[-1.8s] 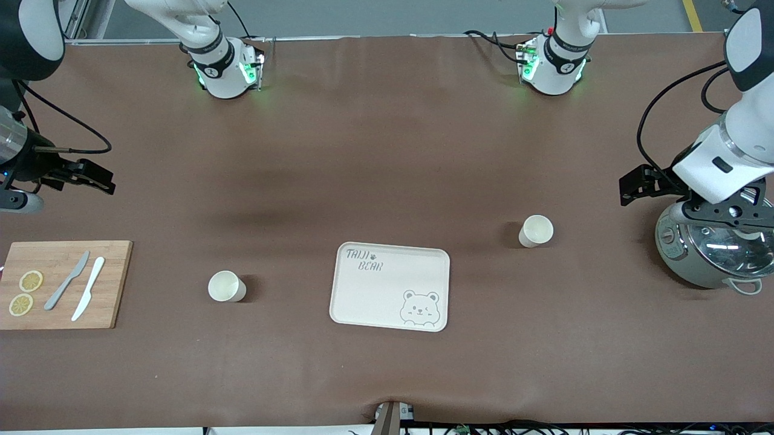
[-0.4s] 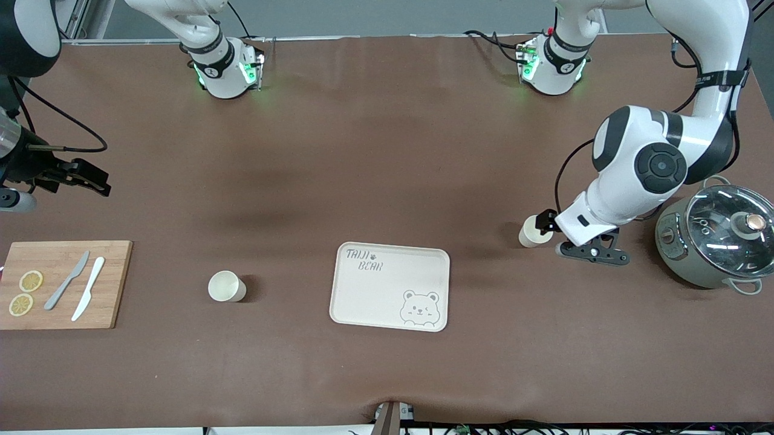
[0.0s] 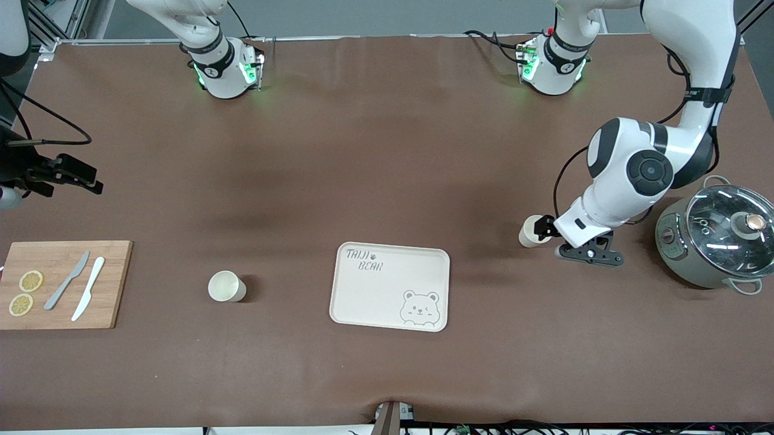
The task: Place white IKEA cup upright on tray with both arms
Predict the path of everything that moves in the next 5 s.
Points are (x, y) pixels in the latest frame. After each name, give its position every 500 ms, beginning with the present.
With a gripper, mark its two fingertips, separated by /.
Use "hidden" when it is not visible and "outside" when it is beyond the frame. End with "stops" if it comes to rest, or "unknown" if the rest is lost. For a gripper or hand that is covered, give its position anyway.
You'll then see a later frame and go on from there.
robot's left gripper: (540, 238)/(577, 244) (537, 246)/(572, 251) (537, 246)/(571, 251) (536, 239)/(570, 245) (538, 239)/(571, 244) (542, 235)/(575, 241) (542, 225)/(575, 230) (537, 223)/(569, 229) (540, 230)/(559, 232) (550, 241)/(551, 241) (535, 242)/(536, 242)
robot's right gripper: (55, 193)/(101, 191) (85, 222)/(127, 222) (119, 239)/(157, 240) (142, 254)/(179, 255) (166, 270)/(200, 272) (177, 278)/(210, 280) (183, 280)/(215, 281) (193, 280)/(224, 282) (197, 281)/(228, 282) (202, 282)/(233, 283) (204, 283)/(233, 284)

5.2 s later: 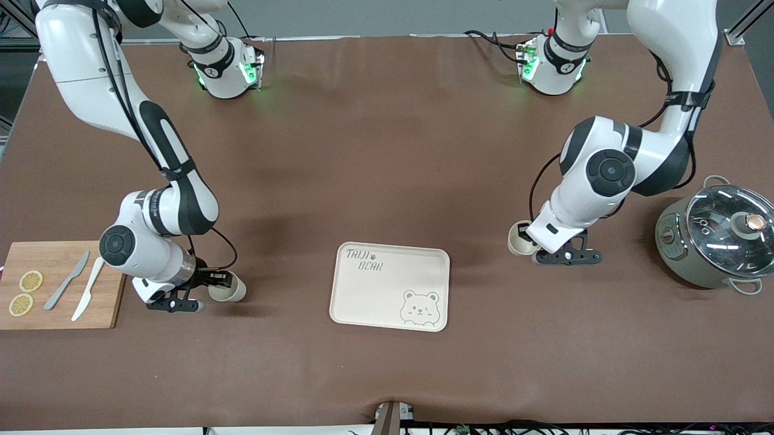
white cup: (226, 286) (226, 286) (225, 285) (236, 285) (295, 285) (341, 284) (355, 284) stops
white cup: (524, 238) (479, 247) (424, 278) (417, 291) (410, 279) (410, 269) hidden (415, 262) stops
robot's left gripper: (534, 242)/(535, 242) (488, 250)/(490, 250) (433, 280)/(434, 279) (423, 293)/(425, 293) (417, 287)/(418, 287) (419, 269)/(420, 269) (424, 266)/(425, 266) (418, 268)/(438, 264) (431, 268)/(466, 259) (568, 295)/(608, 292) (637, 294)/(677, 295)
robot's right gripper: (211, 283)/(230, 284) (217, 284)/(224, 284) (217, 286)/(219, 286) (224, 285)/(225, 285) (287, 281)/(288, 282) (340, 284)/(342, 284) (348, 281)/(350, 282) (350, 281)/(351, 281) (340, 283)/(350, 286) (316, 273)/(349, 282) (259, 216)/(300, 228)

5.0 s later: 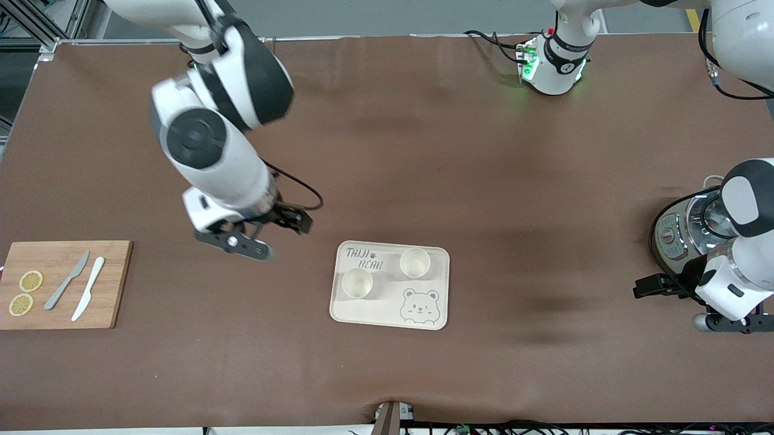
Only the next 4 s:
robot's left gripper: (637, 294)/(677, 295) (649, 282)/(695, 282) (650, 246)/(700, 248) (625, 230)/(675, 233) (615, 222)/(665, 228) (617, 206)/(669, 213) (620, 202)/(671, 209) (620, 202)/(672, 209) (625, 196)/(679, 205)
robot's right gripper: (258, 216)/(299, 228) (134, 173)/(181, 180) (66, 196)/(111, 199) (49, 216)/(93, 218) (30, 219)/(77, 220) (55, 212)/(100, 220) (42, 210)/(87, 217) stops

